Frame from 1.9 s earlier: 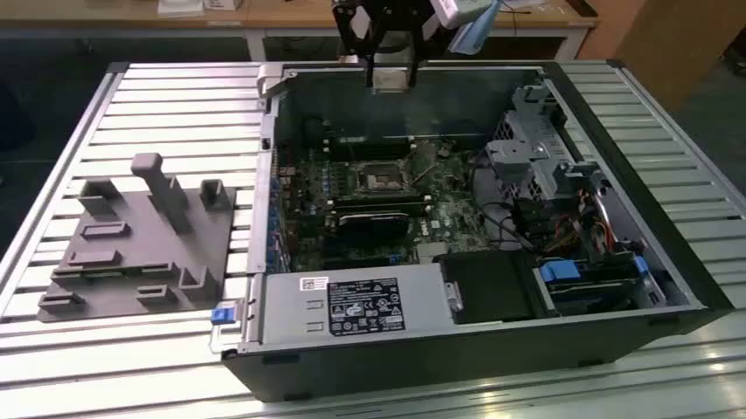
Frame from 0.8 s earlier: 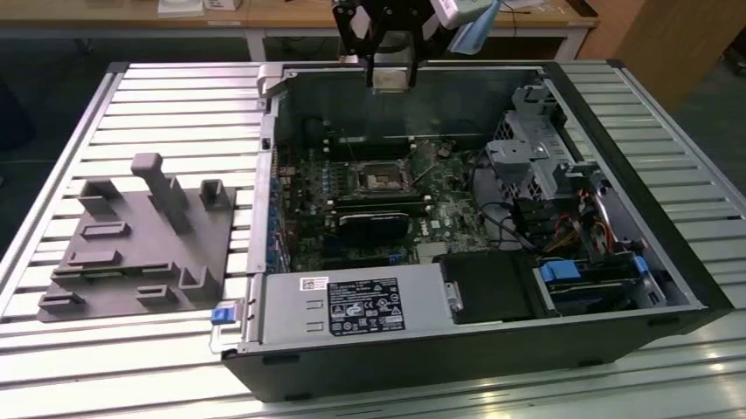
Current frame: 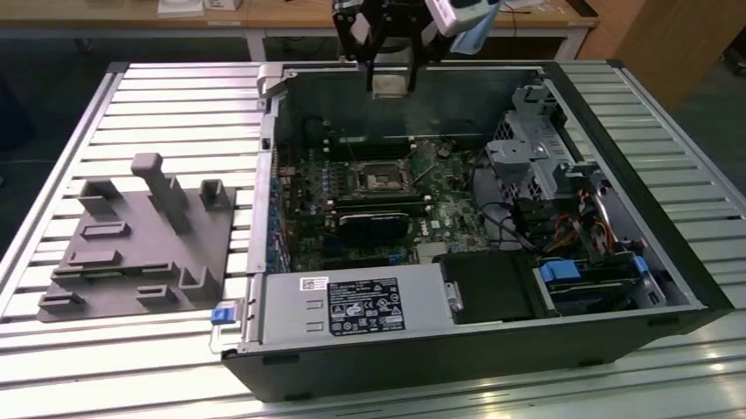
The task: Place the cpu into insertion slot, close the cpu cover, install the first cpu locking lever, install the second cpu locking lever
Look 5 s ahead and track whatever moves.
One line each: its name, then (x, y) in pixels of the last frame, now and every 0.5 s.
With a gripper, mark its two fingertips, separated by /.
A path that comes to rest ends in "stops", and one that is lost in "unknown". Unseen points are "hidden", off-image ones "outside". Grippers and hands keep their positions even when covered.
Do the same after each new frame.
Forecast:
silver square CPU: (389, 85) (389, 91) (388, 97) (388, 102) (387, 108) (386, 113) (386, 119) (386, 124) (386, 130) (386, 135) (386, 139)
gripper: (407, 97)/(373, 97) (406, 102)/(372, 102) (405, 107)/(372, 108) (404, 113)/(372, 113) (404, 118)/(371, 118) (403, 123)/(371, 124) (402, 128)/(371, 129) (402, 133)/(371, 134) (401, 138)/(370, 139) (400, 143)/(370, 143) (400, 146)/(370, 147)

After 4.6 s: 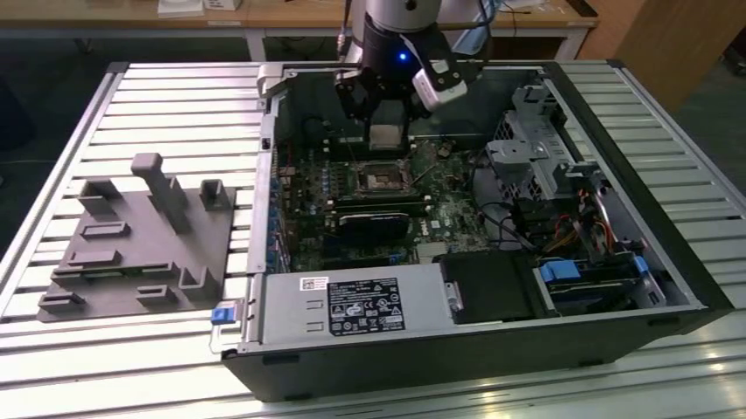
silver square CPU: (386, 136) (386, 139) (386, 142) (386, 145) (386, 148) stops
gripper: (400, 143)/(370, 144) (400, 147)/(371, 147) (400, 150)/(371, 151) (400, 154)/(372, 154) (400, 157)/(371, 157) stops

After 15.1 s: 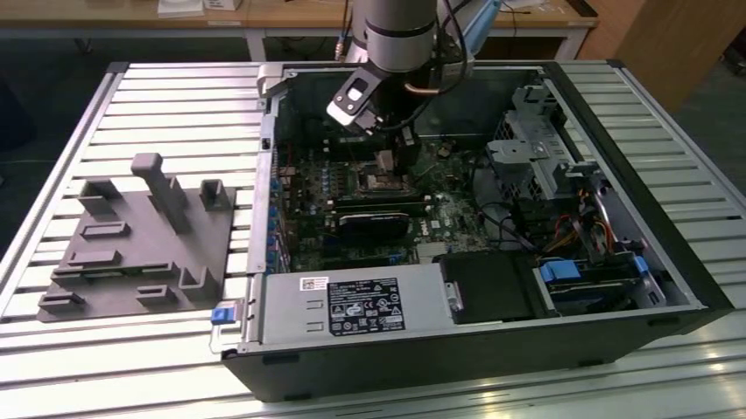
silver square CPU: (388, 159) (386, 163) (385, 166) (383, 168) (383, 170) (383, 172) (383, 174) stops
gripper: (400, 179)/(394, 158) (399, 181)/(393, 160) (397, 183)/(390, 163) (394, 186)/(389, 165) (394, 188)/(389, 167) (392, 190)/(388, 169) stops

